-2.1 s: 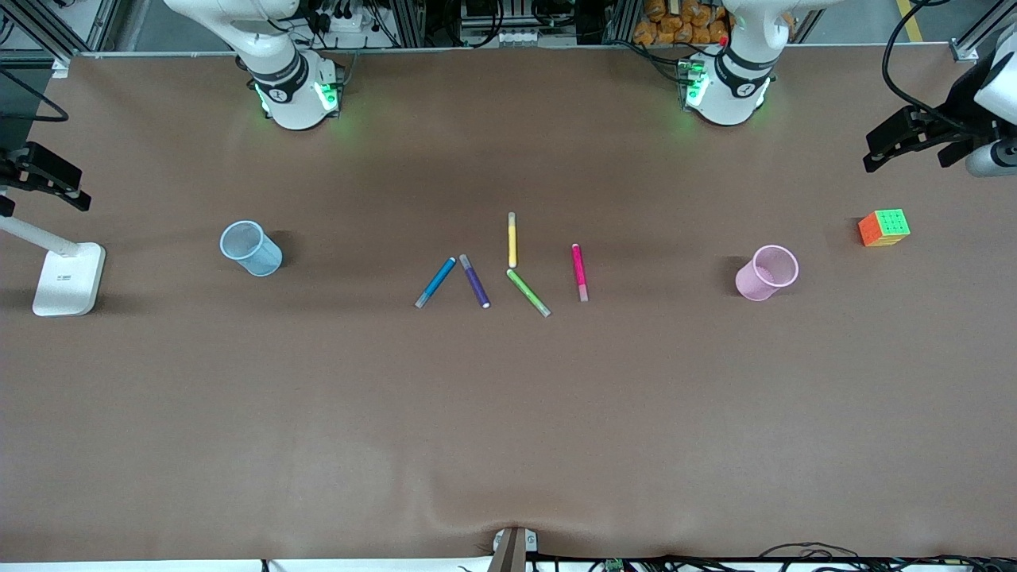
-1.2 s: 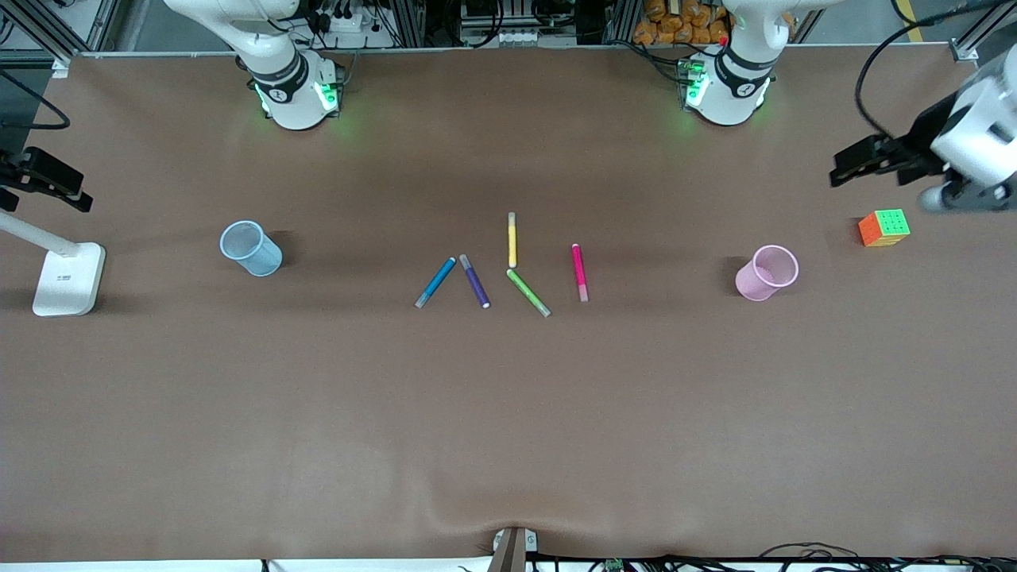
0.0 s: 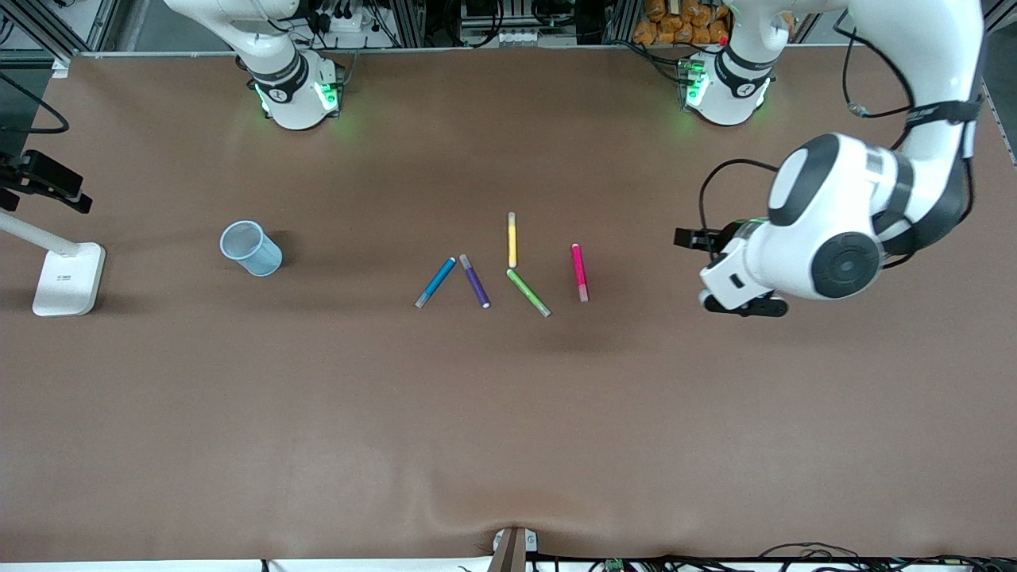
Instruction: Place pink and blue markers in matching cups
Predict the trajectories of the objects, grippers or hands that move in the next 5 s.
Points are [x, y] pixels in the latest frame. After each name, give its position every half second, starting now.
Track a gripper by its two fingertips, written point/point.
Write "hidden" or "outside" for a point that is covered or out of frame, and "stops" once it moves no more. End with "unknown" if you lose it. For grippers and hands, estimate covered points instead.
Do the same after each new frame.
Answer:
pink marker: [580, 272] [580, 272] [580, 272] [580, 272] [580, 272] [580, 272] [580, 272] [580, 272] [598, 280] [658, 284] [707, 274]
robot's left gripper: [685, 238]/[735, 242] [645, 253]/[692, 254] [601, 265]/[646, 263] [578, 273]/[620, 269] [565, 278]/[601, 273] [571, 278]/[596, 274] [575, 285]/[595, 282] [577, 285]/[589, 283] [597, 301]/[605, 300] [659, 304]/[669, 303] [745, 297]/[755, 295]
robot's right gripper: [19, 206]/[87, 207] [46, 225]/[110, 226] [72, 244]/[132, 245] [92, 250]/[148, 257] [170, 275]/[220, 286] [213, 282]/[259, 297] [269, 281]/[313, 301] [345, 286]/[380, 312] [392, 287]/[419, 309] [413, 289]/[431, 305] [420, 297]/[426, 302]

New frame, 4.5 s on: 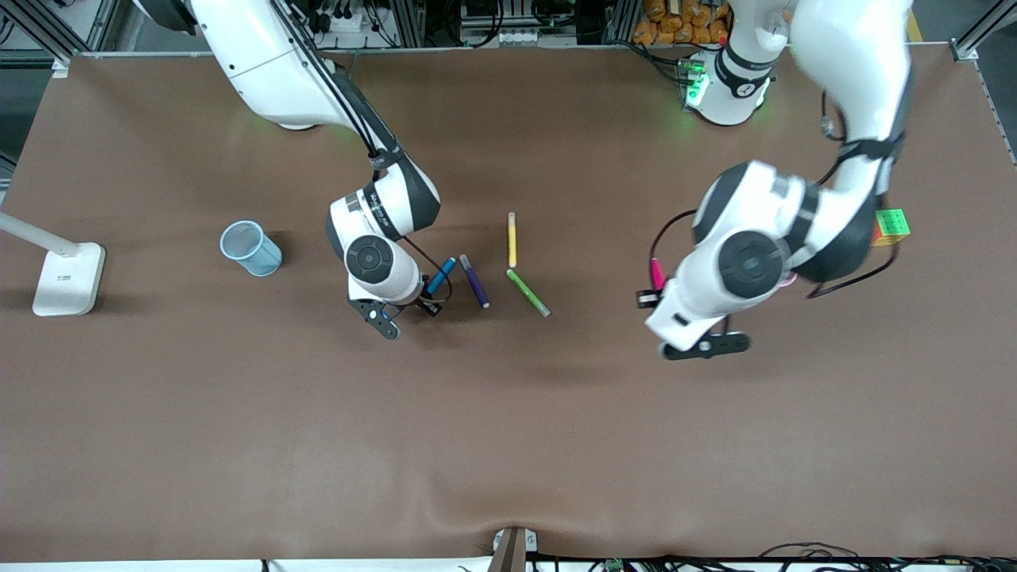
pink marker: [659, 284] [708, 274] [756, 264] [803, 255] [805, 272] [797, 280] [785, 278] [781, 274] [777, 274] stops
blue marker: [435, 281] [418, 280] [401, 279] [380, 278] [294, 273] [237, 267] [231, 264] [236, 259] [242, 252] stops
robot's left gripper: [661, 304]/[670, 303] [746, 297]/[756, 295] [792, 279]/[802, 277] [806, 268]/[816, 267] [806, 285]/[815, 284] [803, 289]/[812, 288] [788, 287]/[796, 287] [784, 284]/[792, 283] [782, 283]/[791, 283] [774, 287]/[806, 284] [799, 284]/[851, 281]
robot's right gripper: [413, 289]/[431, 305] [420, 297]/[426, 302] [417, 299]/[422, 304] [363, 300]/[369, 303] [274, 305]/[282, 305] [234, 291]/[242, 288] [234, 283]/[239, 276] [236, 273]/[239, 266] [246, 266]/[249, 259] stops

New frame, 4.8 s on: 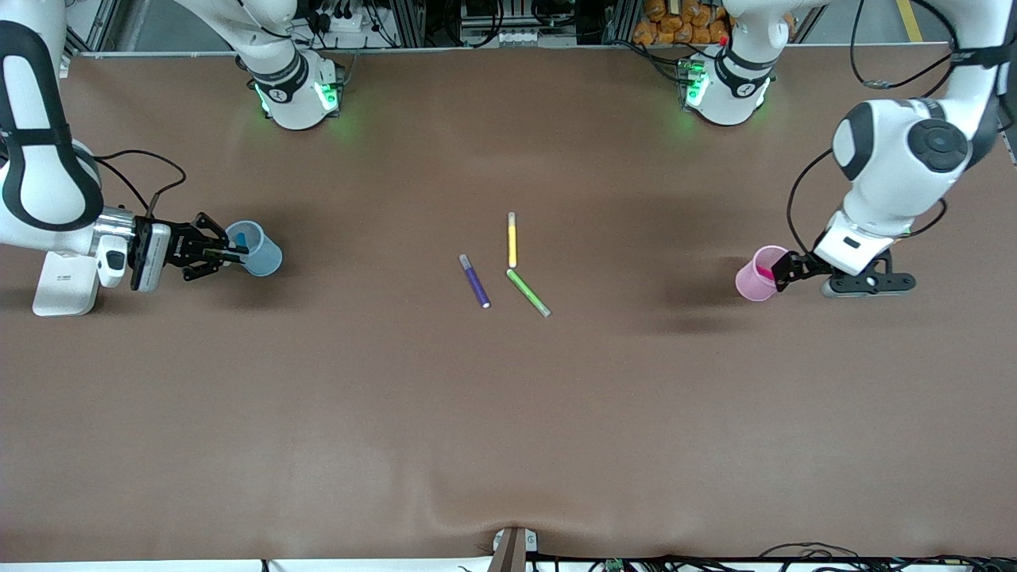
robot's left gripper: [782, 291]/[830, 288] [819, 260]/[877, 257] [841, 213]/[905, 213] [873, 184]/[944, 183] [857, 151]/[928, 154] [858, 149]/[926, 151] [864, 152]/[932, 151] [861, 146]/[928, 145] [876, 144]/[943, 140] [874, 161]/[941, 158] [882, 167]/[950, 164]
robot's right gripper: [246, 259]/[248, 252] [246, 261]/[250, 249] [230, 273]/[239, 234] [190, 289]/[204, 256] [143, 289]/[170, 263] [95, 292]/[146, 270] [57, 289]/[121, 274] [11, 251]/[89, 240] [13, 196]/[87, 190] [11, 184]/[83, 183] [4, 188]/[75, 188]

